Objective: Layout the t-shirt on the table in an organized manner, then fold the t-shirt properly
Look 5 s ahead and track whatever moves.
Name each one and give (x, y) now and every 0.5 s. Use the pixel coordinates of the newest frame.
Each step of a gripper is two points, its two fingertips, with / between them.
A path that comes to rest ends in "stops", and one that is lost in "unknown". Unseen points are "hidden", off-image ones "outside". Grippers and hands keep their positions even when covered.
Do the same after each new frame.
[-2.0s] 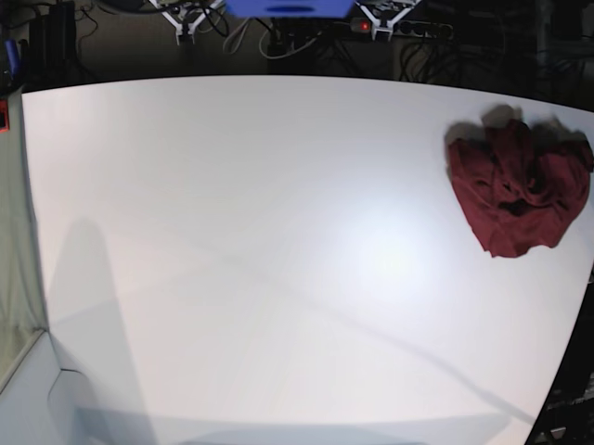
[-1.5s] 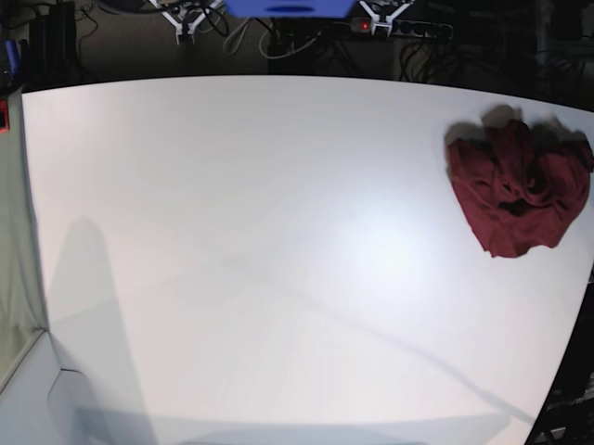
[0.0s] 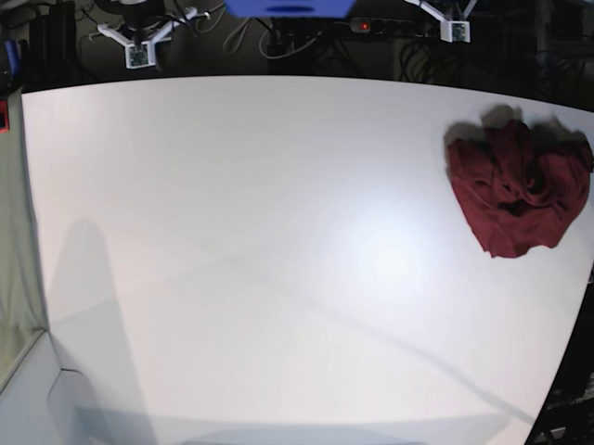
dark red t-shirt: (519, 190) (519, 190) (519, 190) (519, 190) (519, 190) (519, 190) (516, 194) (507, 204) (439, 240) (356, 283) (287, 312)
robot's left gripper: (415, 33)/(415, 33) (473, 62)/(473, 62) (526, 77)/(526, 77) (551, 154)/(540, 160) (559, 209)/(540, 222) (552, 195)/(536, 208) (528, 191)/(524, 195) (523, 277)/(520, 278) (420, 402)/(416, 402) outside (255, 396)/(251, 395)
robot's right gripper: (163, 71)/(161, 71) (179, 137)/(177, 137) (292, 149)/(291, 150) (308, 144)/(306, 145) (291, 148)/(289, 149) (286, 151)/(284, 151) (285, 151)/(283, 152) (278, 154)/(277, 154) (215, 180)/(213, 180) (162, 193)/(160, 193) (76, 197)/(75, 196)

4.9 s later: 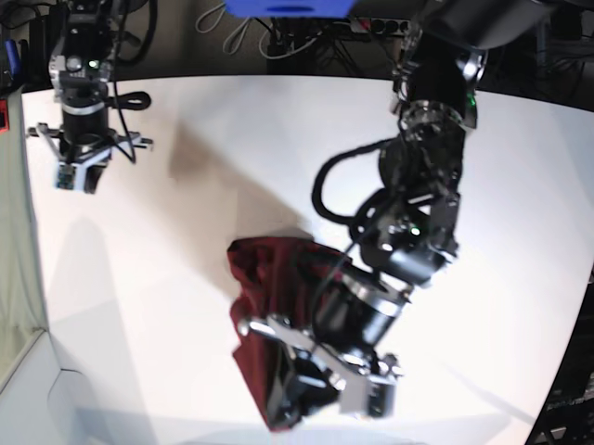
dark red t-shirt: (290, 317) (279, 292) (265, 268) (253, 256) (253, 256) (253, 256) (252, 255) (253, 256) (249, 253) (241, 248) (237, 246)
robot's left gripper: (278, 423)/(273, 422) (175, 314)/(171, 312) (174, 233)/(153, 213) (336, 332)/(293, 330) (375, 319)/(338, 325) (390, 310)/(354, 317) (360, 305)/(324, 308) (339, 313)/(335, 313) (236, 356)/(232, 354) (168, 262)/(165, 260) (165, 239)/(146, 222)
robot's right gripper: (93, 193)/(92, 193) (30, 204)/(29, 204) (21, 205)/(20, 204) (27, 201)/(26, 200) (28, 199)/(27, 199) (34, 194)/(33, 193) (34, 194)/(32, 194) (34, 202)/(33, 201) (49, 218)/(47, 217) (28, 214)/(26, 214) (29, 215)/(28, 214)

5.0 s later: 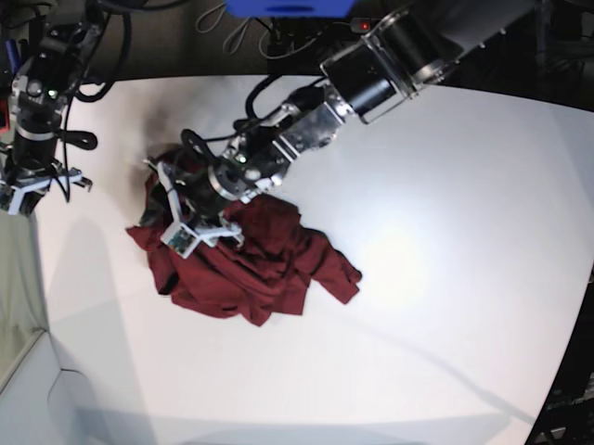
dark red t-shirt: (237, 246) (234, 243) (240, 243) (260, 247) (279, 251) (293, 253) (306, 256) (316, 258) (316, 258) (322, 260) (323, 276)
robot's left gripper: (165, 239)/(146, 222) (268, 251)/(232, 230) (303, 253)/(267, 235) (343, 261)/(305, 250) (354, 305)/(311, 298) (360, 270)/(323, 263) (392, 263)/(354, 259) (406, 260)/(369, 258) (412, 263)/(375, 262) (423, 281)/(384, 281) (465, 267)/(428, 273)
robot's right gripper: (29, 215)/(28, 214) (60, 224)/(45, 218) (103, 205)/(89, 201) (158, 201)/(143, 200) (244, 164)/(228, 167) (227, 184)/(210, 187) (267, 186)/(250, 191) (280, 167)/(252, 176) (270, 167)/(264, 169) (241, 264)/(237, 266) (249, 433)/(244, 435)

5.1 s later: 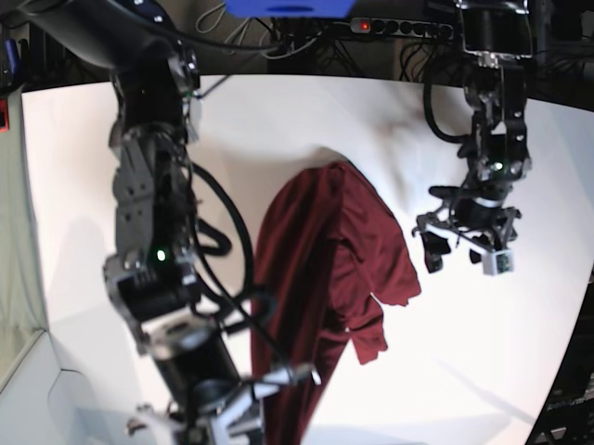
dark red t-shirt: (323, 282) (340, 293) (349, 283) (343, 275) (353, 263) (352, 265) (353, 264) (354, 264) (358, 255) (366, 248) (366, 248)
robot's left gripper: (469, 266)/(431, 273) (518, 282)/(481, 294) (568, 264)/(535, 283) (575, 262)/(543, 281) outside outside (521, 256)/(481, 258) (582, 238)/(544, 246) outside outside/(573, 189) (563, 171)/(527, 180)
robot's right gripper: outside outside (411, 372)/(406, 376) (416, 305)/(412, 308) (444, 186)/(441, 189) (424, 239)/(421, 242) (420, 347)/(416, 350) (466, 260)/(463, 264) (498, 155)/(482, 186) (438, 154)/(422, 179) (415, 177)/(401, 201)

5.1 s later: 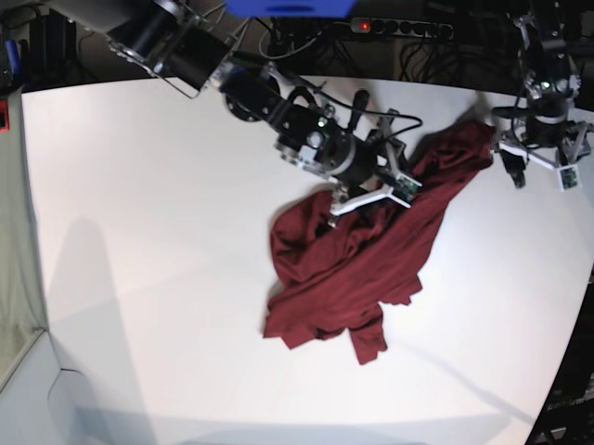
dark red t-shirt: (366, 248) (366, 248) (366, 248) (366, 248) (365, 249) (364, 249) (364, 249) (364, 249) (363, 250) (362, 253) (364, 270)
robot's left gripper: (554, 182)/(517, 189) (487, 189)/(447, 190) (508, 168)/(467, 172) (509, 162)/(469, 166) (505, 153)/(466, 157) (467, 159)/(461, 159) (465, 166)/(463, 167) (466, 166)/(463, 166) (466, 170)/(464, 170) (469, 180)/(466, 180) (497, 243)/(494, 243)
robot's right gripper: (413, 181)/(399, 204) (415, 189)/(401, 212) (414, 187)/(401, 211) (415, 186)/(401, 210) (415, 186)/(401, 210) (416, 186)/(402, 210) (429, 186)/(415, 210) (421, 197)/(408, 220) (403, 196)/(389, 218) (386, 201)/(385, 203) (404, 284)/(402, 286)

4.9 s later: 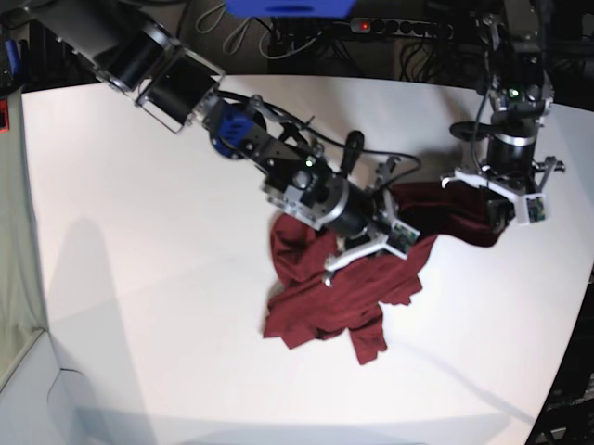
dark red t-shirt: (361, 259) (375, 313) (355, 349) (355, 384) (425, 382) (527, 334) (499, 350) (509, 354) (520, 349) (461, 346) (390, 334)
robot's left gripper: (495, 228)/(492, 228) (514, 357)/(511, 357) outside outside outside outside outside outside outside outside outside
robot's right gripper: (408, 247)/(406, 249) (354, 440)/(351, 442) outside outside outside outside outside outside outside outside outside

